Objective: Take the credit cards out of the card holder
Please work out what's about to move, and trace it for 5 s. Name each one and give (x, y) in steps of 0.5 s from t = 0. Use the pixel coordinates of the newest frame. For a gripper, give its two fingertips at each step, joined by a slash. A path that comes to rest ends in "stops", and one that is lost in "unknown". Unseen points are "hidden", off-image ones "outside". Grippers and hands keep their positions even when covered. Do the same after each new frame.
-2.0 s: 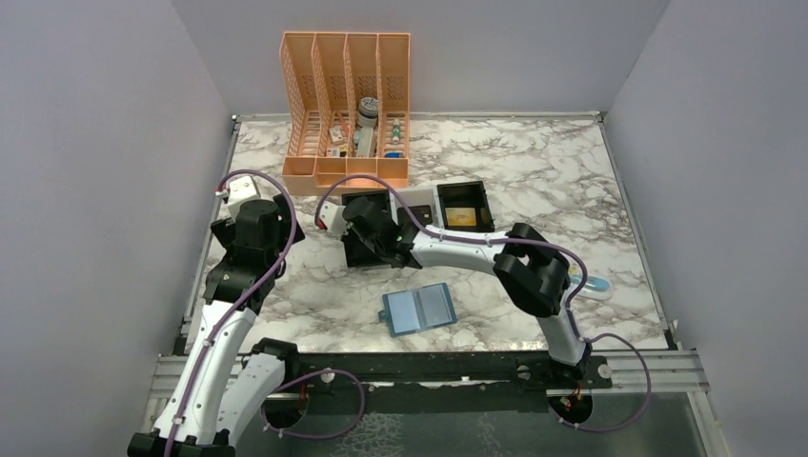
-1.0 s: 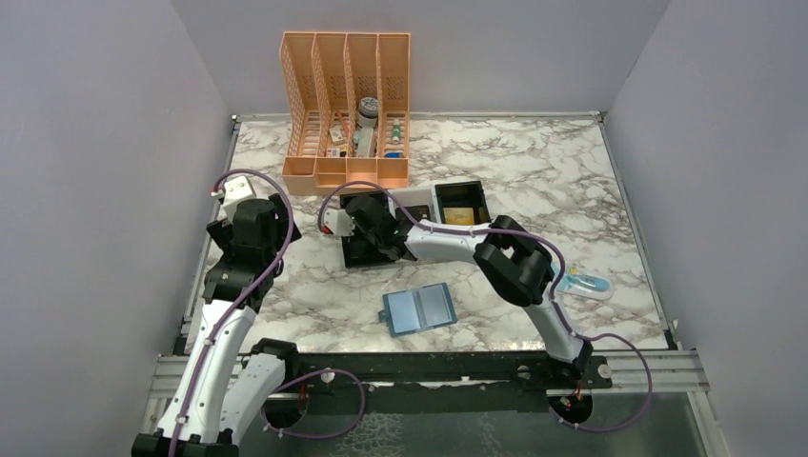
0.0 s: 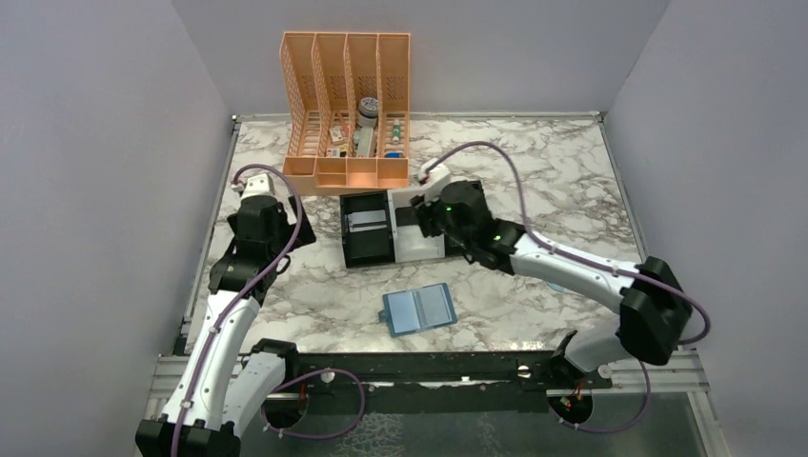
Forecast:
robot's left gripper: (266, 235)/(305, 224) (345, 259)/(375, 258) (371, 299)/(398, 300) (374, 309)/(394, 311) (377, 312)/(387, 313) (381, 310)/(389, 311) stops
robot's right gripper: (414, 213)/(427, 204) (439, 287)/(451, 286) (437, 300)/(445, 300) (439, 306)/(446, 306) (435, 308)/(440, 308) (426, 308)/(431, 308) (441, 302)/(450, 303) (438, 306)/(447, 306) (438, 305)/(446, 305) (431, 302)/(437, 302) (410, 305)/(417, 305)

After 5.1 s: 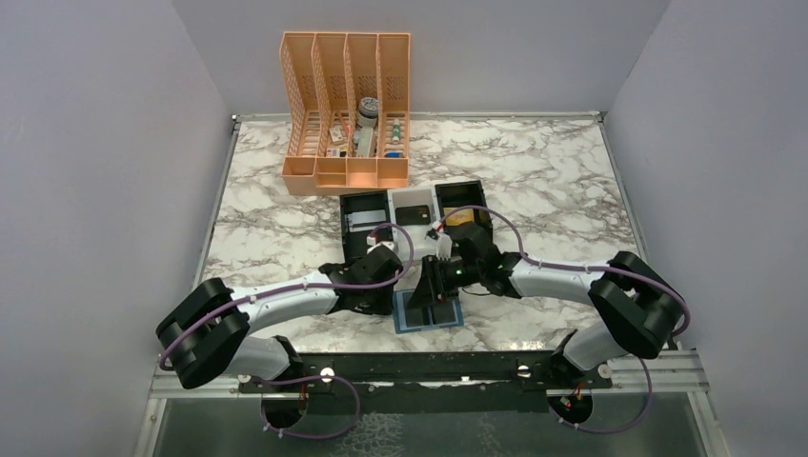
black credit card: (414, 309) (412, 309) (412, 309) (412, 309) (414, 309) (416, 308) (418, 305) (423, 303) stops
robot's left gripper: (387, 309)/(392, 309) (377, 303)/(390, 304) (395, 298)/(411, 301) (400, 309)/(408, 311) (399, 310)/(403, 311) (398, 310)/(403, 311) (399, 310)/(403, 311) (399, 310)/(403, 311) (401, 301)/(412, 304) (410, 304)/(415, 305) (411, 305)/(413, 305)
robot's right gripper: (409, 305)/(416, 304) (419, 291)/(428, 290) (426, 300)/(433, 301) (423, 305)/(429, 306) (423, 309)/(425, 309) (429, 303)/(430, 303) (424, 308)/(427, 309) (430, 301)/(431, 302) stops

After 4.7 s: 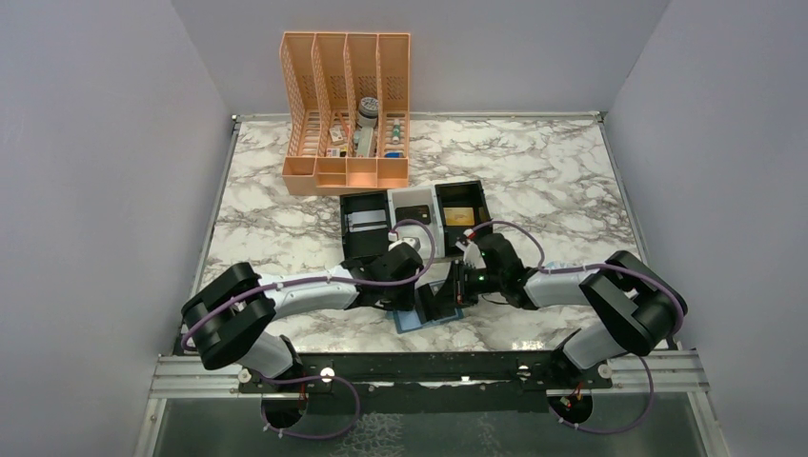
black credit card: (428, 302) (429, 301) (431, 298) (443, 275) (447, 256) (441, 233) hidden hidden hidden hidden hidden
robot's left gripper: (410, 305)/(414, 305) (411, 305)/(413, 305) (410, 305)/(412, 305) (396, 297)/(407, 300) (340, 255)/(375, 256) (305, 245)/(345, 245) (296, 241)/(337, 239) stops
robot's right gripper: (430, 304)/(433, 305) (423, 301)/(426, 302) (430, 298)/(431, 298) (442, 276)/(444, 275) (447, 257)/(448, 256) (434, 231)/(435, 230) (418, 213)/(418, 211) (417, 208)/(417, 206) (414, 212)/(414, 210) (415, 219)/(416, 207) (410, 220)/(413, 204)

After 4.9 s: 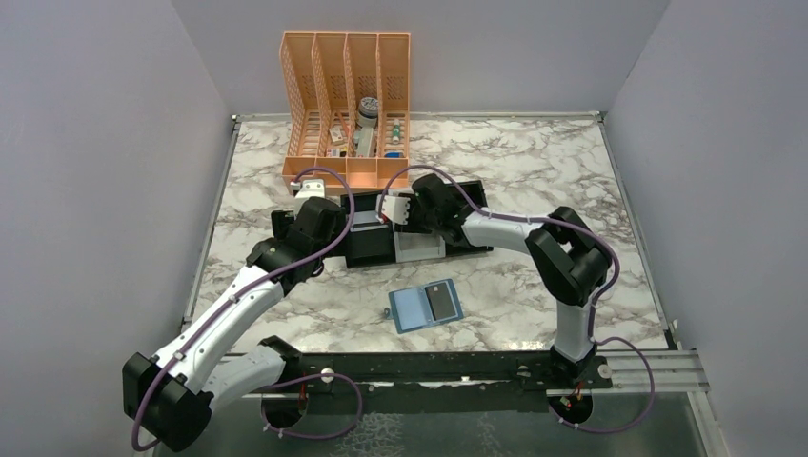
robot's left gripper: (293, 240)/(334, 238) (295, 240)/(336, 238) (331, 241)/(367, 241) (410, 287)/(430, 288) (424, 296)/(436, 294) (421, 302)/(430, 300) (427, 302)/(431, 301) (428, 301)/(428, 301) (421, 303)/(423, 303) stops
robot's right gripper: (412, 221)/(414, 205) (418, 215)/(435, 194) (443, 262)/(472, 257) (448, 286)/(453, 286) (450, 298)/(454, 298) (448, 299)/(451, 299) (447, 300)/(450, 300) (447, 299)/(450, 299) (445, 299)/(448, 299) (438, 295)/(442, 295) (435, 304)/(440, 303)

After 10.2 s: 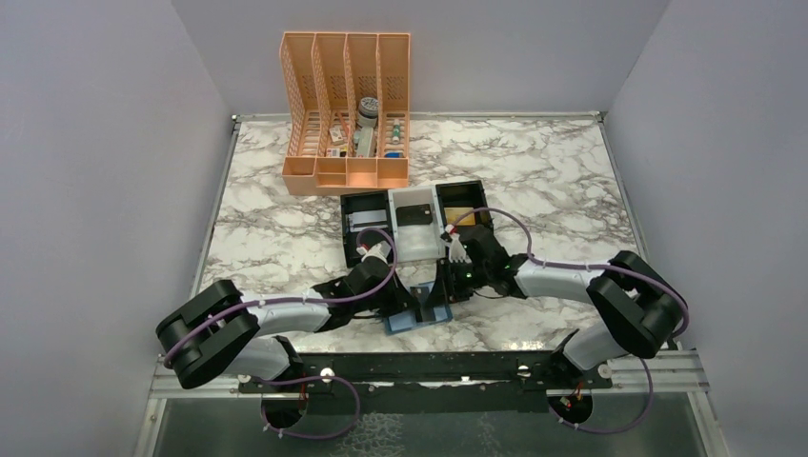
black credit card: (420, 304) (416, 304) (410, 303) (395, 296) (387, 271) (404, 265) (408, 260) (411, 261) stops
robot's left gripper: (418, 304)/(419, 304) (411, 304)/(412, 304) (406, 303)/(407, 303) (393, 296)/(393, 296) (385, 270)/(385, 270) (400, 267)/(400, 267) (404, 259)/(404, 259) (406, 262)/(406, 262) stops
robot's right gripper: (427, 304)/(432, 303) (427, 302)/(433, 301) (429, 297)/(435, 296) (433, 275)/(443, 274) (448, 269)/(465, 271) (442, 256)/(450, 251) (425, 266)/(427, 262) (419, 264)/(419, 262) stops

